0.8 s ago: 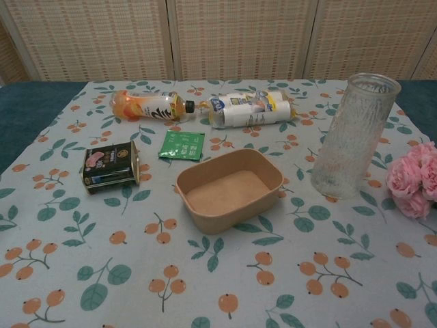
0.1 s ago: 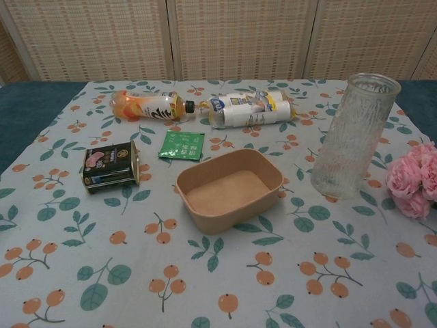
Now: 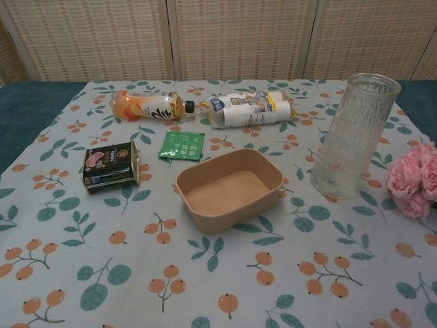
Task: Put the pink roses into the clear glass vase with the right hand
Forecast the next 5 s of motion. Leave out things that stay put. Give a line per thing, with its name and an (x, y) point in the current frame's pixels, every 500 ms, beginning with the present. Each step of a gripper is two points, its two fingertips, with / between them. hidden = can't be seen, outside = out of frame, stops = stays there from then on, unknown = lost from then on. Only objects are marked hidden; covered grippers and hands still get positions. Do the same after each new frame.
pink rose bouquet: (417, 180) (417, 180) (415, 171) (417, 153) (425, 29) (399, 30) (385, 26) (380, 14) (364, 14) (357, 32) (359, 42)
right gripper: outside outside outside outside outside outside (384, 9)/(388, 3) outside outside (365, 26)/(370, 20) (385, 70)/(392, 50)

